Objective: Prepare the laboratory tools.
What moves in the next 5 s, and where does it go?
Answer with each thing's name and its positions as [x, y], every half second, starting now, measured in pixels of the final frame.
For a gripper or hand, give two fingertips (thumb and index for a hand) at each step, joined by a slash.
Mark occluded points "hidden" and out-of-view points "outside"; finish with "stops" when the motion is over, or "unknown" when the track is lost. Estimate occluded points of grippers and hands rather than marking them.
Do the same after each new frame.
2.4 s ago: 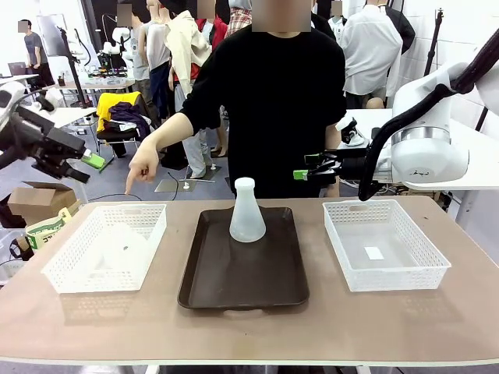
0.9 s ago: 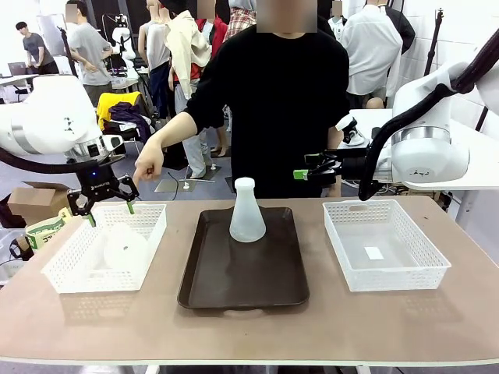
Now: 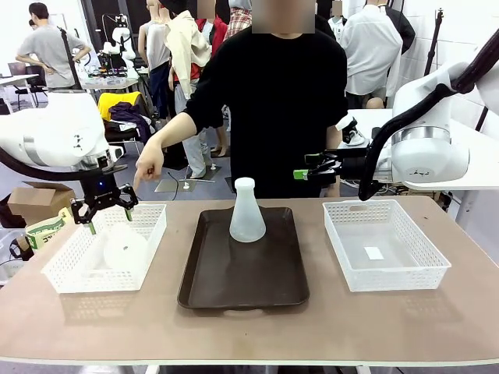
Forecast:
hand on the left: [148, 175]/[134, 192] [195, 173]/[189, 186] [225, 189]/[220, 199] [233, 199]/[227, 209] stops
robot's left gripper: [128, 221]/[94, 232] [141, 222]/[110, 234] [139, 229]/[108, 241] [138, 232]/[113, 241] [131, 237]/[113, 242] stops

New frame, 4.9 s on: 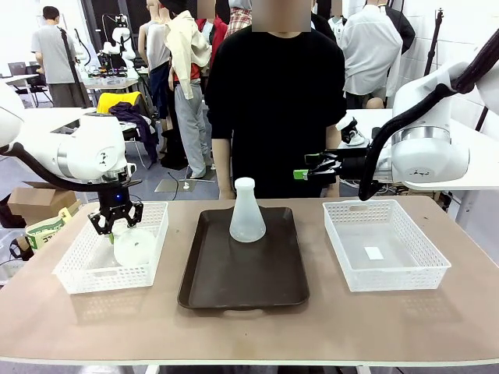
translucent white conical flask: [133, 244] [132, 243] [118, 229] [98, 224] [84, 215] [84, 215] [86, 213] [126, 196] [174, 190] [210, 201] [216, 211]
hand on the left: [235, 199]/[229, 209] [235, 199]/[230, 209] [237, 198]/[232, 208] [237, 197]/[232, 207] [236, 196]/[231, 207] [237, 196]/[232, 206] [235, 193]/[229, 203] [232, 196]/[226, 206] [224, 198]/[218, 208] [220, 199]/[214, 209] [219, 199]/[213, 209]
hand on the right: [324, 195]/[327, 205] [324, 195]/[327, 205] [325, 194]/[329, 204] [305, 176]/[306, 187] [279, 173]/[278, 185] [274, 189]/[275, 213] [273, 191]/[271, 208] [274, 191]/[271, 209] [273, 188]/[275, 209] stops
robot's left gripper: [130, 237]/[113, 243] [130, 236]/[113, 242] [121, 219]/[102, 224] [112, 207]/[92, 213] [108, 197]/[88, 204] [108, 195]/[88, 203] [112, 194]/[93, 201] [164, 167]/[149, 176] [198, 154]/[188, 163] [233, 170]/[225, 173] [237, 177]/[228, 179]

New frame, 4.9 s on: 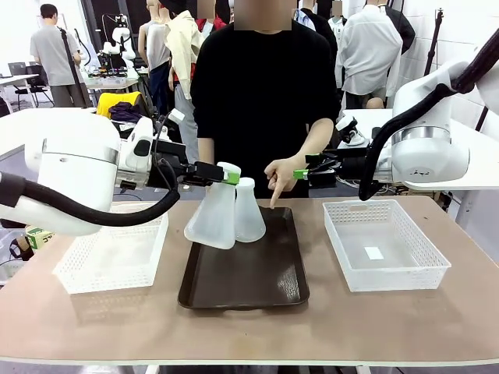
translucent white conical flask: [216, 210] [218, 215] [229, 216] [241, 217] [249, 216] [249, 219] [249, 222] [249, 227] [252, 235] [255, 238] [257, 240]
hand on the left: [219, 199]/[214, 209] [218, 199]/[213, 209] [218, 199]/[213, 209] [218, 199]/[213, 209] [218, 199]/[213, 209] [217, 199]/[212, 209] [215, 201]/[209, 211] [212, 203]/[206, 213] stops
hand on the right: [270, 186]/[272, 208] [270, 186]/[272, 207] [278, 184]/[281, 201] [286, 182]/[289, 194] [308, 192]/[310, 202] [307, 196]/[311, 206] [305, 198]/[309, 208] [302, 201]/[306, 211] stops
robot's left gripper: [238, 179]/[229, 181] [240, 185]/[232, 187] [247, 188]/[241, 190] [259, 211]/[253, 203] [258, 191]/[251, 184] [257, 191]/[250, 184] [261, 200]/[255, 191] [262, 205]/[257, 196] [267, 215]/[261, 205] [275, 217]/[270, 207] [275, 233]/[268, 217]

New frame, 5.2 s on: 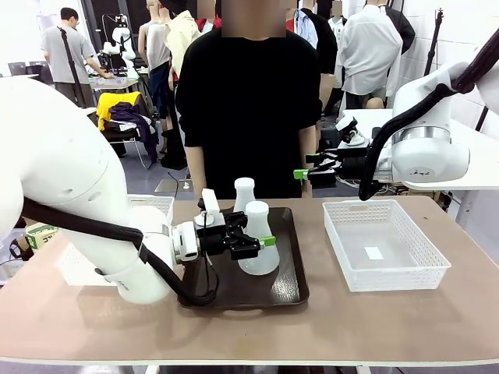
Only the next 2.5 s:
white perforated plastic basket: [118, 241] [127, 241] stops
robot's left gripper: [275, 240]/[265, 220] [262, 237]/[252, 216] [264, 239]/[254, 218] stops

